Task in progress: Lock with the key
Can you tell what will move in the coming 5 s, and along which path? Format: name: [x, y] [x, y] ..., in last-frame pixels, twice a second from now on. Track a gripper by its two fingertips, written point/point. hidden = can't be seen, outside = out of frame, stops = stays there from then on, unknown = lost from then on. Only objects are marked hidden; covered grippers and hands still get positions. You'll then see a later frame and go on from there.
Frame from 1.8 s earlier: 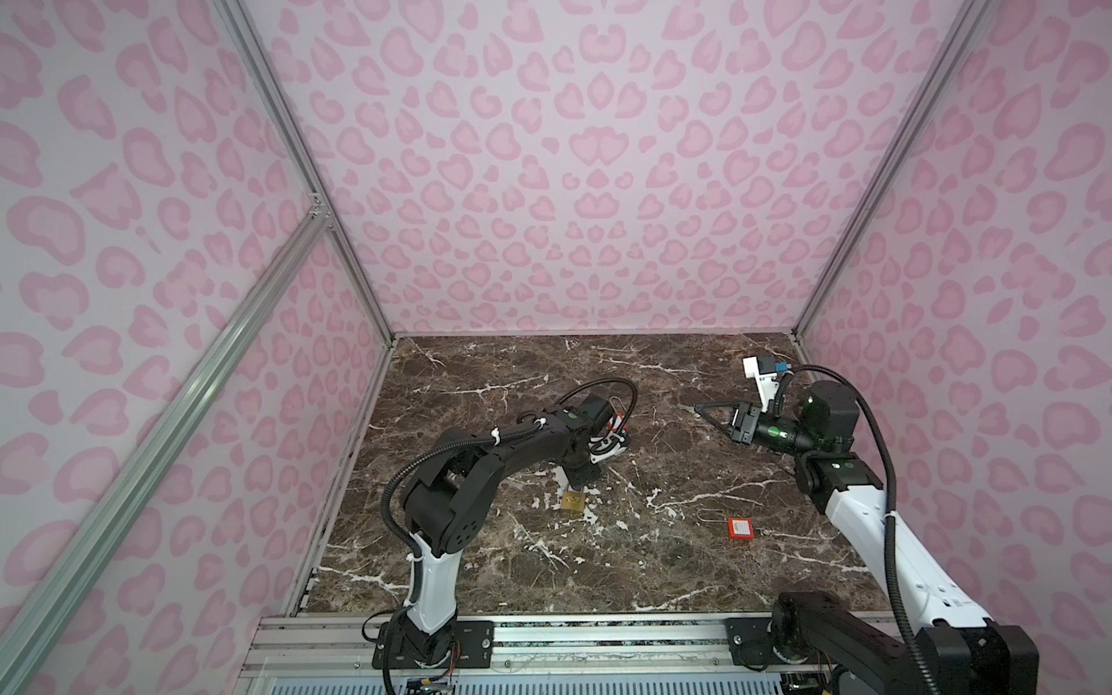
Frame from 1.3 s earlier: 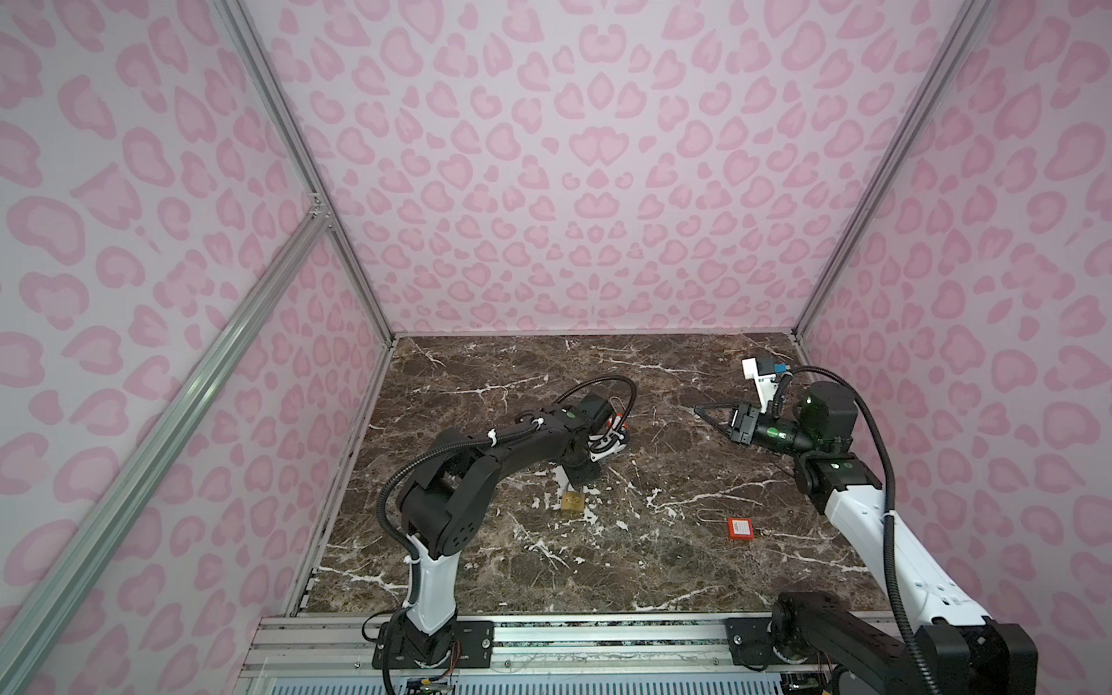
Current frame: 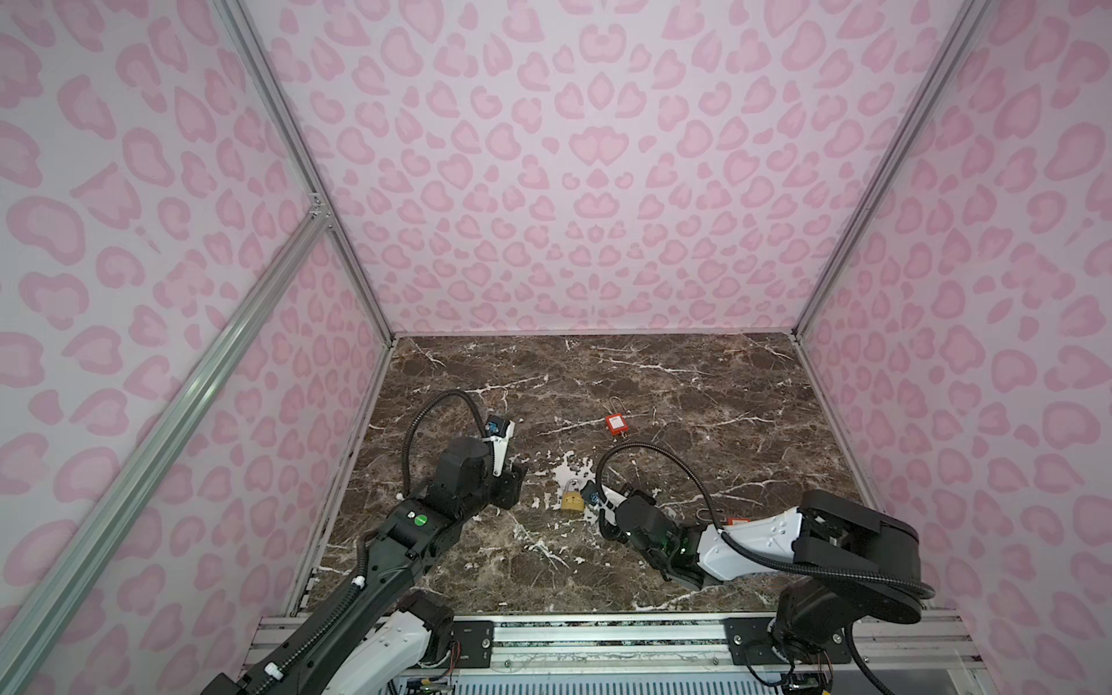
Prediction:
robot's right gripper: [604, 489]/[604, 488] [599, 486]/[600, 486] [600, 494]/[601, 494] [595, 497]/[606, 483] [613, 472]/[621, 467] [607, 493]/[615, 491] [607, 500]/[612, 499] [598, 504]/[602, 504] [600, 498]/[605, 497] [594, 501]/[598, 501] [602, 488]/[607, 488]

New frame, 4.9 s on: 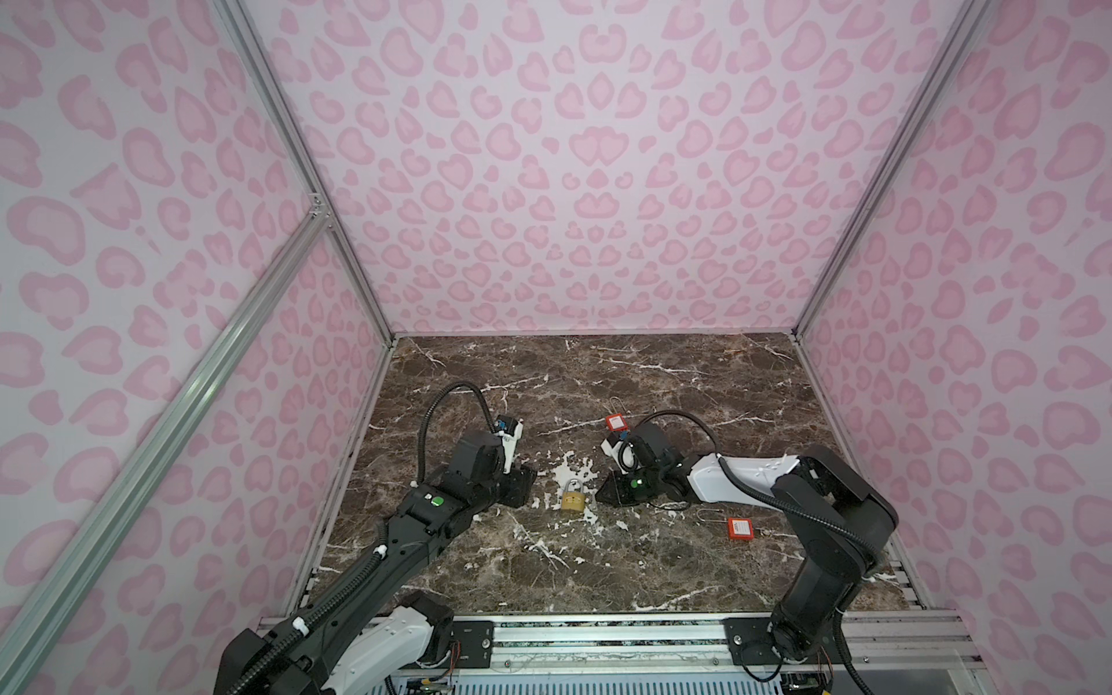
red padlock: [615, 424] [615, 424] [615, 424] [615, 424] hidden [589, 410] [586, 408] [576, 407] stops
robot's left gripper: [513, 467]/[537, 474] [540, 464]/[562, 472] [553, 446]/[576, 452] [553, 434]/[574, 436] [558, 430]/[578, 431] [567, 416]/[583, 410] [566, 413]/[579, 404] [569, 404]/[581, 394] [569, 401]/[580, 392] [572, 404]/[579, 399] [571, 405]/[577, 401]
robot's right gripper: [596, 498]/[601, 497] [625, 442]/[637, 442] [620, 428]/[639, 424] [604, 425]/[624, 418] [608, 428]/[619, 423] [604, 424]/[616, 419] [577, 406]/[588, 399] [575, 415]/[586, 408] [572, 414]/[583, 406] stops

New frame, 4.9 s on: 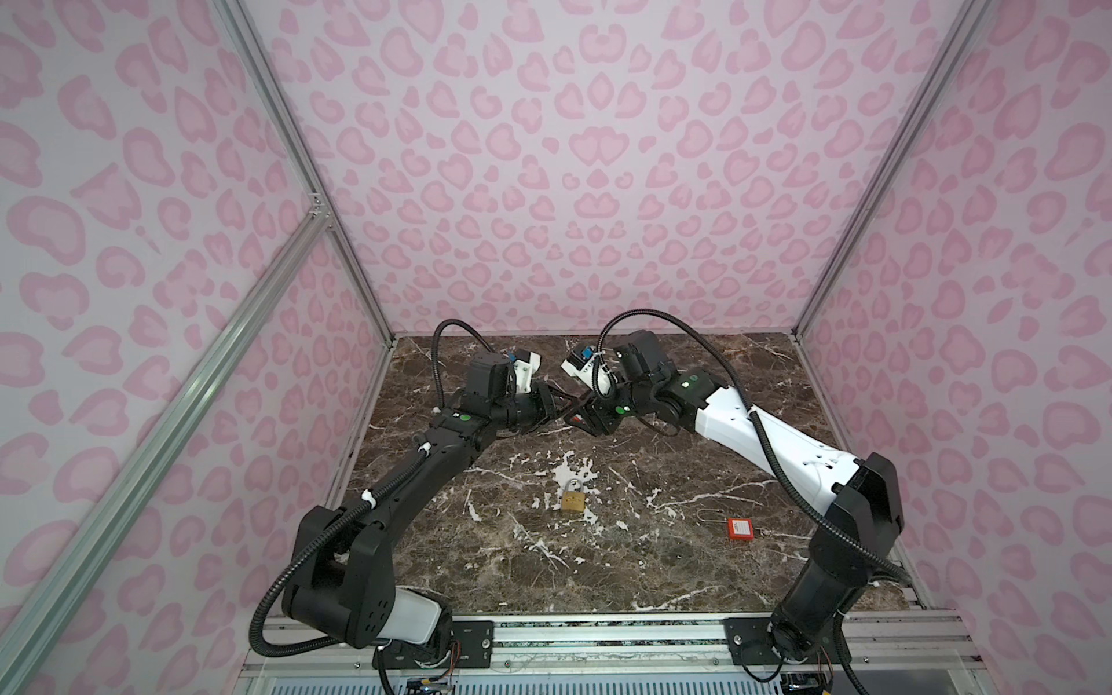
red padlock: [573, 412] [566, 387] [566, 376] [566, 365] [566, 364] [565, 361] [564, 364] [559, 362] stops
robot's left gripper: [572, 405]/[577, 402] [561, 381]/[565, 377] [562, 358]/[565, 354] [564, 353]/[566, 349] [564, 355]/[568, 349] [539, 351]/[545, 341] [531, 347]/[536, 337] [533, 349]/[537, 343] [535, 350]/[536, 349] [537, 348]/[537, 348] [546, 358]/[550, 352]
robot's right gripper: [566, 420]/[581, 401] [608, 382]/[624, 380] [599, 347]/[599, 358] [571, 354]/[571, 363] [568, 356]/[568, 358] [574, 357]/[574, 360] [569, 365]/[569, 368] [565, 361]/[564, 364] stops

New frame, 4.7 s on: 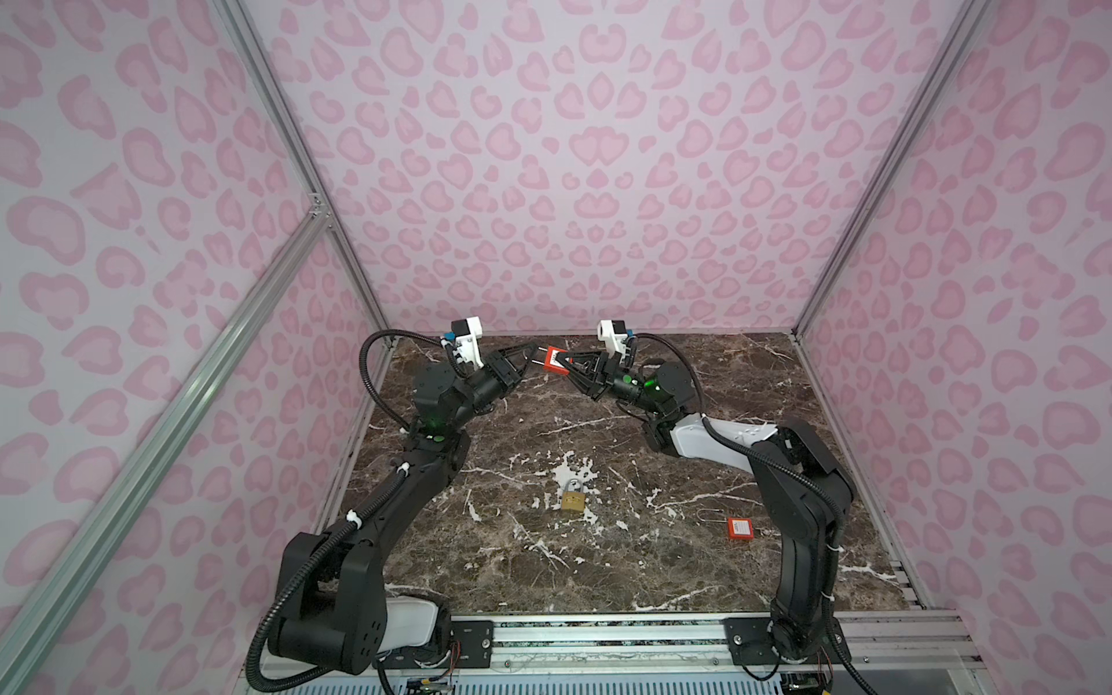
red padlock: [551, 360] [556, 357] [561, 355] [565, 352] stops
robot's left gripper: [539, 348]/[540, 347] [556, 364]/[560, 357] [564, 358]/[567, 353] stops
robot's right gripper: [557, 356]/[555, 359] [560, 358]/[559, 362] [563, 353]/[562, 357] [570, 350]/[569, 354] [573, 346]/[569, 353] [591, 347]/[584, 359] [590, 355]/[585, 364] [585, 362]/[582, 367] [586, 363]/[585, 365] [591, 360]/[588, 364] [591, 355]/[589, 357]

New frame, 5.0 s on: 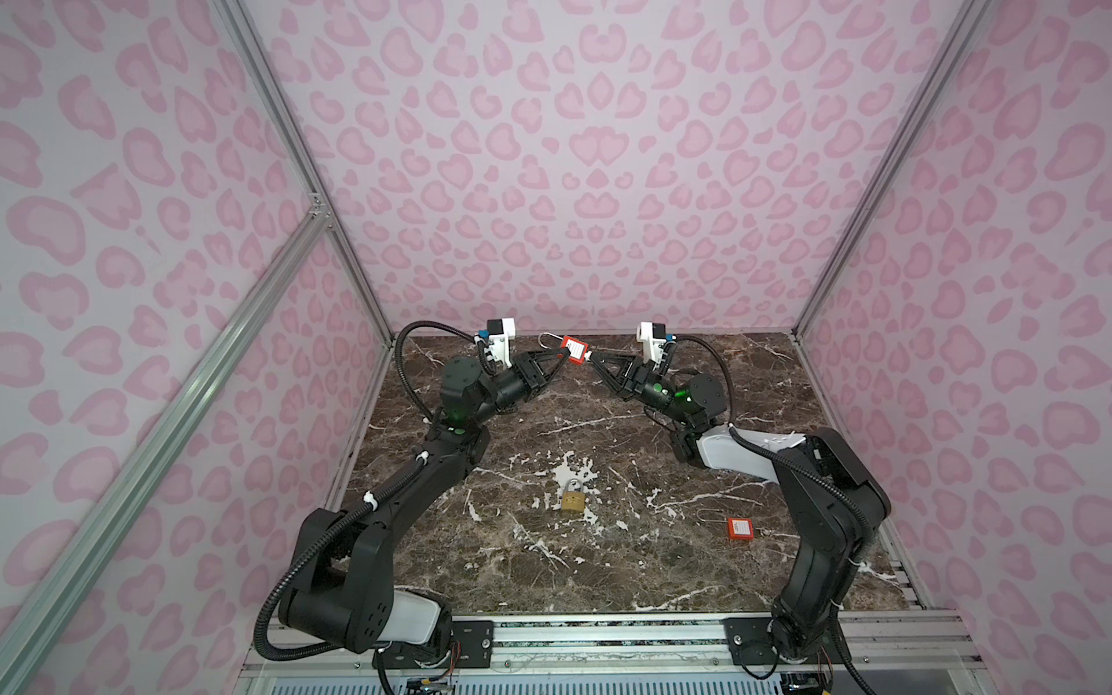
red padlock: [570, 348] [562, 344] [555, 340] [556, 348] [588, 404] [612, 472] [614, 495] stops
robot's left gripper: [567, 355]/[569, 352] [569, 354]/[570, 351] [565, 359]/[567, 355] [545, 342]/[547, 339] [579, 397]/[584, 395] [608, 478]/[613, 478] [610, 496]/[615, 496] [609, 495]/[614, 496] stops
robot's right gripper: [591, 355]/[589, 357] [595, 360]/[595, 360] [595, 362]/[595, 363] [611, 365]/[611, 365] [645, 361]/[645, 362] [683, 383]/[684, 383] stops

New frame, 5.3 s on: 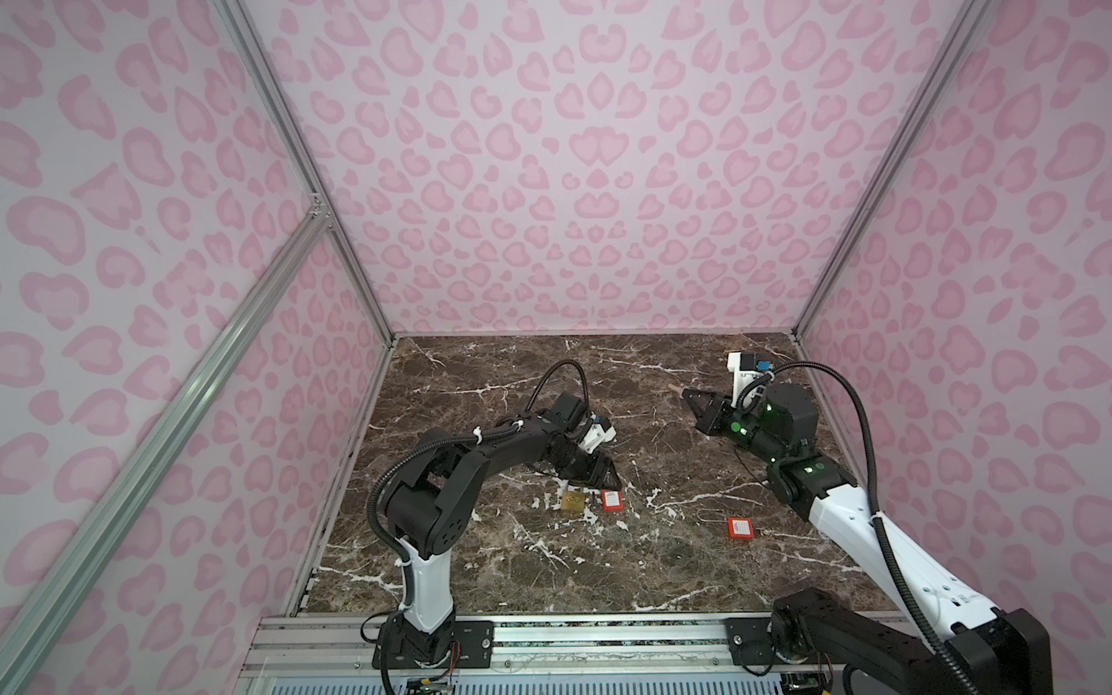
robot's left gripper: [605, 486]/[621, 488] [573, 434]/[591, 430] [565, 433]/[582, 428] stops
robot's right gripper: [684, 393]/[684, 393] [649, 471]/[649, 470] [637, 482]/[637, 481] [636, 476]/[637, 475] [642, 488]/[642, 488] [639, 493]/[640, 492] [637, 497]/[638, 496] [632, 496]/[644, 487] [648, 479]/[660, 476] [643, 504]/[651, 502] [636, 510]/[646, 508]

